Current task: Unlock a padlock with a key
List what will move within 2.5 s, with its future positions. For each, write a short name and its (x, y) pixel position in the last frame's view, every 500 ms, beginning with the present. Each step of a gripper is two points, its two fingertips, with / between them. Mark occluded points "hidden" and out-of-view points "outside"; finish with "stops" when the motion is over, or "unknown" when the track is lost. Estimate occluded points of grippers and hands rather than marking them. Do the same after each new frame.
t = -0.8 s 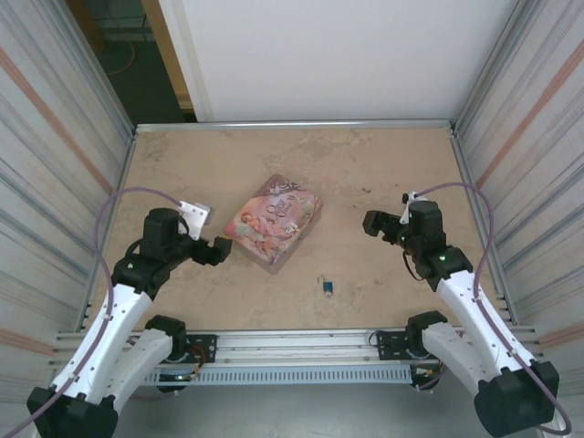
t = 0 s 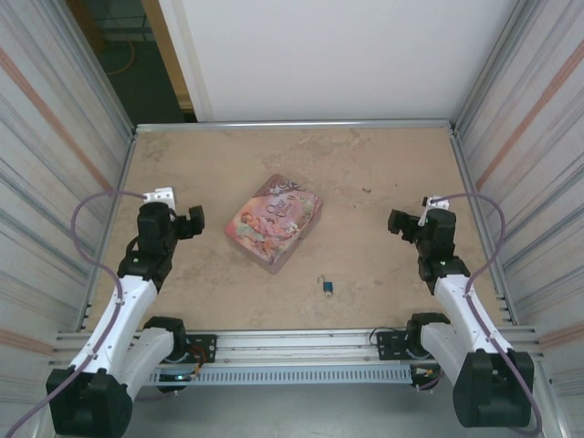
robot's left gripper: (157, 212)/(192, 207) (158, 218)/(191, 211) (163, 210)/(196, 205) (175, 209)/(207, 208) (172, 202)/(204, 201) (173, 204)/(204, 203)
robot's right gripper: (401, 211)/(433, 219) (398, 203)/(429, 210) (394, 202)/(423, 207) stops

